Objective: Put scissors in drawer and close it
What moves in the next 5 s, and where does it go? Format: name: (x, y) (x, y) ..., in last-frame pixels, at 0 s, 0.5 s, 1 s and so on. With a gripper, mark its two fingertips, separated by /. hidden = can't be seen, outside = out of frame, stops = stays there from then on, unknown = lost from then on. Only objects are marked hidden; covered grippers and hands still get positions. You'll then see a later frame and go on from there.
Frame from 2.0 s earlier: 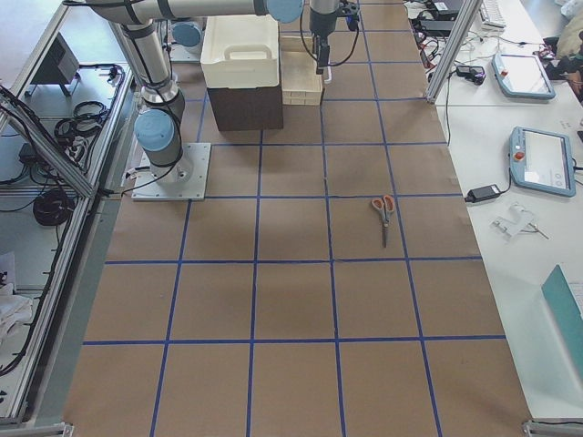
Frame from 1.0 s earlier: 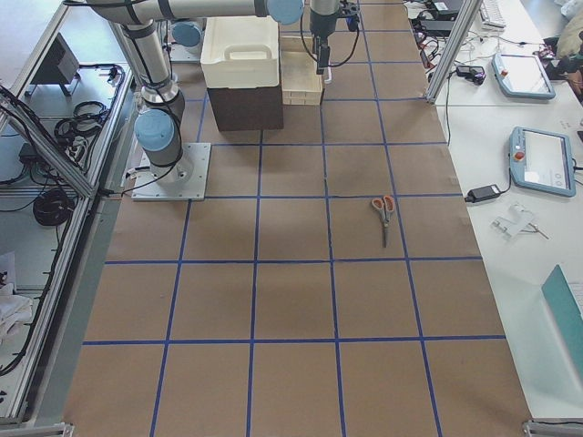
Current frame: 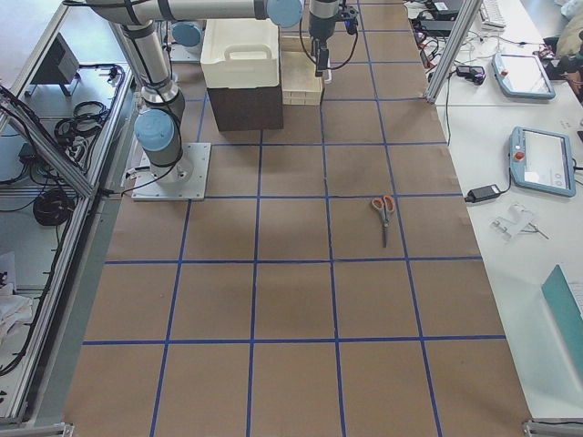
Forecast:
robot's right gripper: (314, 57)/(319, 76) (314, 63)/(324, 81) (313, 98)/(329, 117) (324, 153)/(347, 168) (345, 200)/(371, 207) (360, 214)/(387, 218) (370, 220)/(395, 223) (367, 220)/(391, 220) (369, 222)/(390, 223) (369, 220)/(390, 221) (372, 220)/(390, 221)

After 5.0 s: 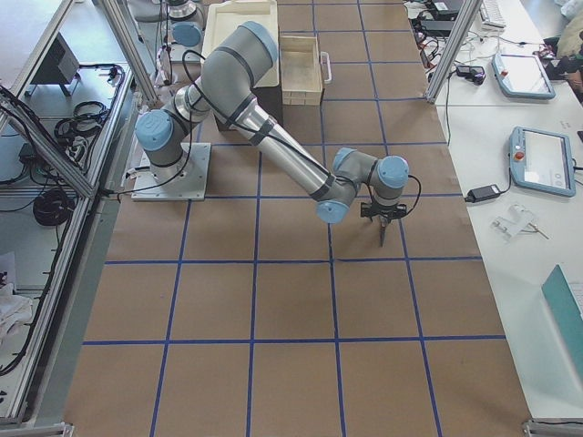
orange-handled scissors: (383, 217) (385, 214) (386, 211) (381, 189) (370, 150) (357, 116) (340, 88) (323, 61) (312, 51) (305, 50) (302, 53)
robot's right gripper: (373, 220)/(390, 221) (378, 221)/(387, 222) (380, 220)/(389, 220) (380, 205)/(389, 205) (369, 159)/(379, 158) (349, 113)/(359, 111) (333, 78)/(342, 77) (315, 60)/(323, 60) (301, 57)/(309, 56) stops

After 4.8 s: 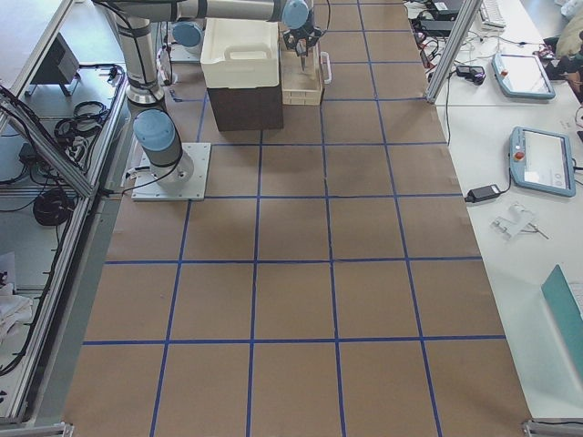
orange-handled scissors: (302, 50) (302, 57) (303, 64) (303, 71) stops
robot's left gripper: outside outside outside outside outside outside outside outside (335, 16)/(337, 29) (336, 45)/(340, 59) (334, 57)/(337, 71)
robot's right gripper: (298, 57)/(306, 56) (301, 60)/(308, 59) (299, 61)/(309, 60) (294, 58)/(316, 56) (306, 58)/(330, 56) (314, 61)/(340, 63) (312, 54)/(333, 63) (310, 50)/(325, 64) (302, 47)/(309, 64) stops

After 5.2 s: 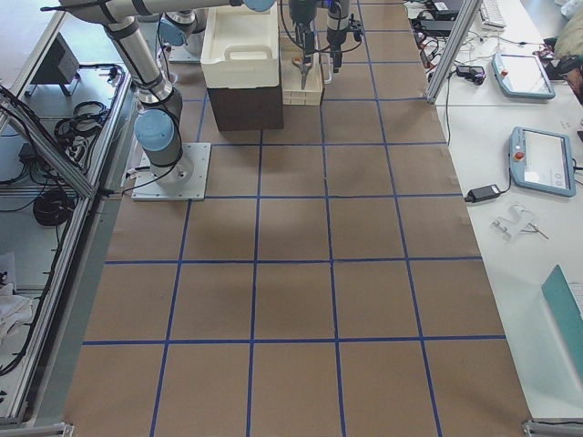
orange-handled scissors: (303, 71) (302, 71) (298, 71) (295, 70) (294, 70) (293, 70) (292, 70) (292, 70) (288, 70) (284, 70) (281, 70)
wooden drawer with white handle: (302, 70) (300, 70) (297, 70) (294, 69) (293, 69) (292, 69) (291, 69) (291, 69) (287, 69) (283, 69) (279, 69)
robot's left gripper: (332, 57)/(335, 71) (328, 51)/(330, 66) (324, 49)/(327, 64) (320, 48)/(322, 62) (320, 48)/(322, 62) (328, 46)/(332, 60) (323, 51)/(327, 65) (318, 52)/(322, 66) (313, 52)/(317, 67) (309, 53)/(312, 68) (305, 53)/(307, 68)

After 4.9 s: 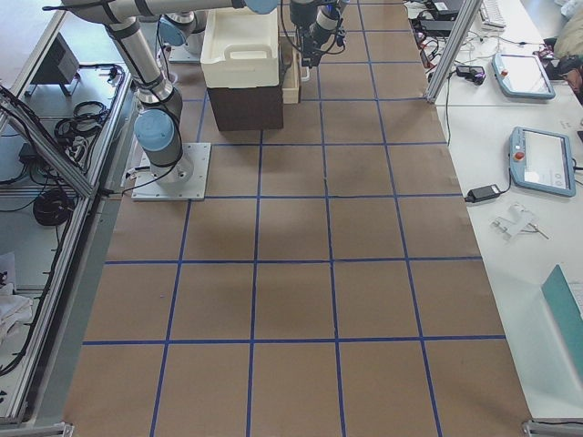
wooden drawer with white handle: (280, 69) (276, 69) (271, 69) (267, 69) stops
robot's left gripper: (306, 53)/(308, 68) (301, 54)/(303, 69) (296, 52)/(298, 68) (292, 50)/(294, 67) (289, 51)/(291, 67) (290, 48)/(293, 65) (311, 29)/(315, 43) (331, 4)/(335, 16) outside outside outside

